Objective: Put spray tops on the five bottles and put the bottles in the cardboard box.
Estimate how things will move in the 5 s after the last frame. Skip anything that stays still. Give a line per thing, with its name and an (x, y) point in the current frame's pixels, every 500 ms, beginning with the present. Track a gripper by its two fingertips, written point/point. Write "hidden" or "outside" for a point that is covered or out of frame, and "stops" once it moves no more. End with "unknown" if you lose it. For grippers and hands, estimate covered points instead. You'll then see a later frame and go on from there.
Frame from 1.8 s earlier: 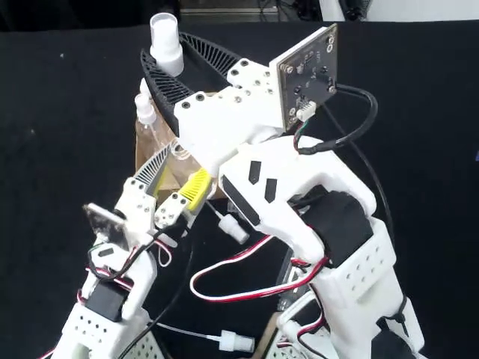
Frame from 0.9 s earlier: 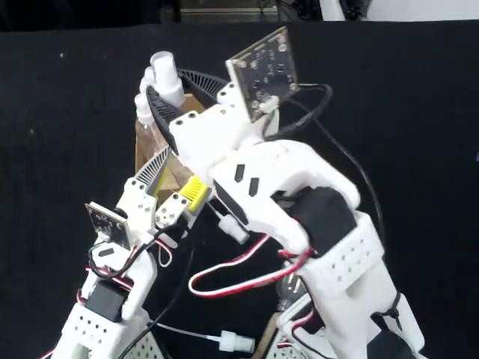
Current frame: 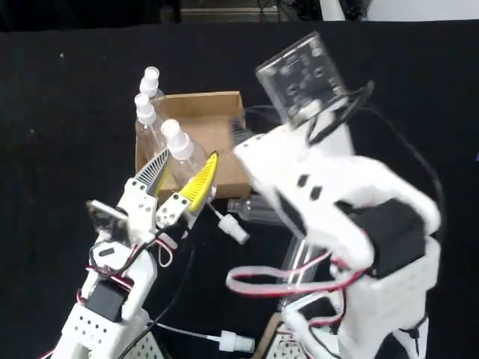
white spray top: (178, 141) (175, 148) (125, 128) (96, 110) (80, 99) (107, 117) (120, 116) (132, 115) (138, 123) (139, 129) (142, 132)
clear plastic bottle: (191, 174) (183, 186) (145, 160) (123, 143) (110, 133) (130, 145) (139, 148) (148, 150) (152, 157) (152, 162) (154, 165)
left gripper: (170, 147)/(216, 153) (166, 160)/(206, 166) (119, 136)/(163, 135) (92, 121)/(136, 115) (77, 113)/(119, 103) (101, 126)/(144, 120) (115, 126)/(155, 121) (128, 126)/(166, 123) (132, 134)/(169, 132) (134, 140)/(169, 137) (136, 143)/(171, 140)
right gripper: (234, 122)/(275, 111) (358, 150)/(385, 148) (344, 178)/(368, 178) (343, 181)/(366, 181) (342, 183)/(364, 183) stops

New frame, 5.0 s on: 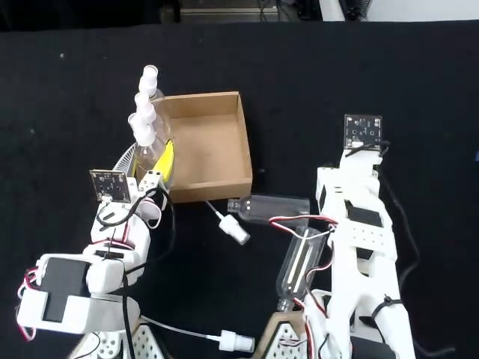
white spray top: (142, 132) (141, 132) (134, 135) (135, 141) (146, 152) (146, 153) (144, 153) hidden hidden (144, 153) (144, 153)
clear plastic bottle: (154, 165) (153, 165) (147, 167) (149, 170) (156, 175) stops
left gripper: (136, 143)/(171, 140) (135, 143)/(169, 140) (129, 146)/(164, 143) (130, 150)/(169, 146) (131, 150)/(185, 151) (125, 145)/(183, 147) (119, 136)/(179, 134) (107, 102)/(172, 100) (139, 151)/(191, 153) (172, 200)/(210, 206) (197, 223)/(224, 236)
right gripper: (341, 185)/(364, 185) (341, 185)/(364, 185) (341, 185)/(364, 185) (341, 185)/(364, 185) (341, 185)/(364, 185) (341, 185)/(364, 185) (341, 185)/(364, 185) (341, 185)/(364, 185) (342, 185)/(364, 185) (343, 185)/(365, 185) (383, 185)/(404, 191)

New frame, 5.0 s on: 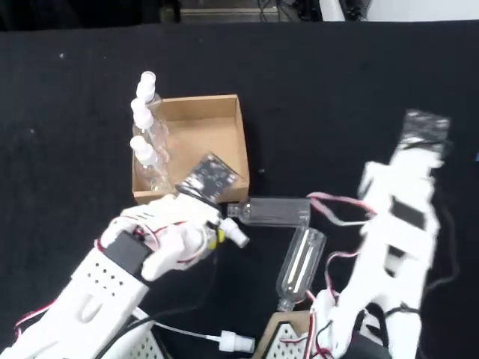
clear plastic bottle: (300, 268) (300, 268) (300, 268) (300, 268) (295, 275) (284, 282) (248, 280) (188, 253) (145, 246) (131, 250) (85, 237)
left gripper: (197, 223)/(224, 236) (199, 236)/(223, 256) (228, 243)/(263, 274) (277, 243)/(320, 260) (279, 253)/(321, 273) (277, 263)/(314, 286) (251, 260)/(273, 282) (197, 224)/(222, 242) (144, 217)/(171, 235) (130, 225)/(155, 243) (79, 218)/(109, 229)
right gripper: (383, 185)/(404, 191) (376, 194)/(397, 194) (398, 223)/(416, 217) (451, 243)/(469, 240) (451, 243)/(469, 240) (451, 244)/(469, 241) (445, 243)/(463, 240) (416, 236)/(434, 233) (375, 216)/(394, 212) (365, 213)/(384, 208) (358, 210)/(377, 205)

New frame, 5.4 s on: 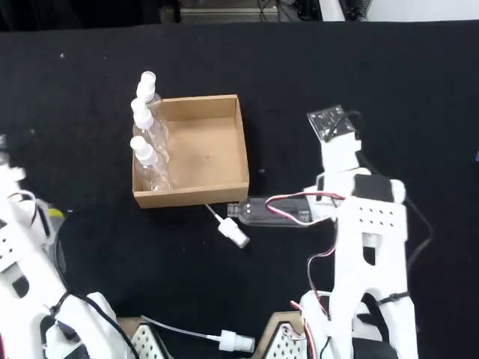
clear plastic bottle: (49, 239) (58, 239) (61, 257) (62, 268) (60, 268) (58, 265) (51, 253) (49, 248) (52, 251) (51, 261) (46, 276)
clear plastic bottle: (270, 212) (268, 220) stops
left gripper: (31, 221)/(63, 214) (34, 224)/(70, 210) (21, 237)/(59, 214) (17, 247)/(56, 222) (26, 255)/(66, 235) (32, 258)/(71, 241) (22, 238)/(57, 220) (14, 226)/(48, 204) (9, 225)/(45, 196) outside outside
right gripper: (328, 198)/(347, 193) (320, 208)/(340, 206) stops

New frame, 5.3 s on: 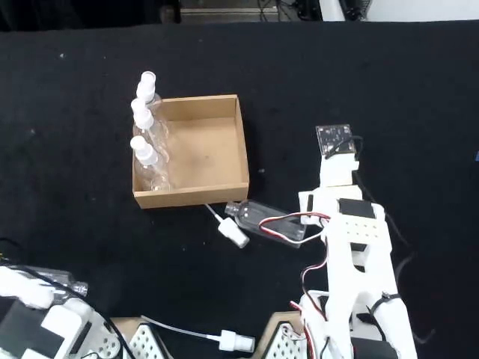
clear plastic bottle: (43, 284) (47, 268) (46, 255) (45, 250) (45, 244) (44, 239) (10, 215) (22, 218) (27, 218) (27, 216) (28, 213)
left gripper: outside (16, 278)/(21, 249) (26, 275)/(21, 245) (24, 265)/(28, 253) (22, 255)/(35, 261) (19, 245)/(43, 268) (4, 234)/(29, 246) (17, 241)/(49, 242) (19, 241)/(53, 238) (17, 239)/(50, 232) (15, 236)/(48, 226)
right gripper: (323, 208)/(344, 206) (323, 208)/(344, 206) (323, 208)/(344, 206) (323, 208)/(344, 206) (323, 208)/(344, 206) (323, 208)/(344, 206) (325, 203)/(345, 200) (311, 217)/(329, 204) (285, 226)/(304, 210) (256, 234)/(276, 216) (227, 241)/(249, 221)

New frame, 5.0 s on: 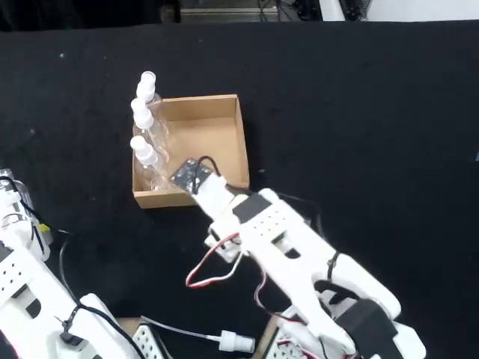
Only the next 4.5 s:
clear plastic bottle: (28, 213) (29, 211) (30, 209) (32, 206) (33, 201) (31, 184) (34, 184) stops
white spray top: hidden hidden (227, 236) (257, 249) (347, 222) (392, 220) (387, 239) (386, 243) (393, 243) (400, 245)
left gripper: (15, 236)/(48, 226) (17, 234)/(50, 225) (18, 233)/(51, 224) (22, 231)/(55, 222) (23, 224)/(56, 214) (24, 209)/(56, 194) (30, 210)/(62, 193) stops
right gripper: (227, 241)/(249, 221) (226, 243)/(244, 227) (225, 245)/(239, 233) (262, 260)/(270, 245) (348, 234)/(361, 223) (382, 224)/(397, 231) (377, 239)/(391, 250) (375, 242)/(389, 254) (384, 238)/(389, 253) (395, 233)/(390, 251)

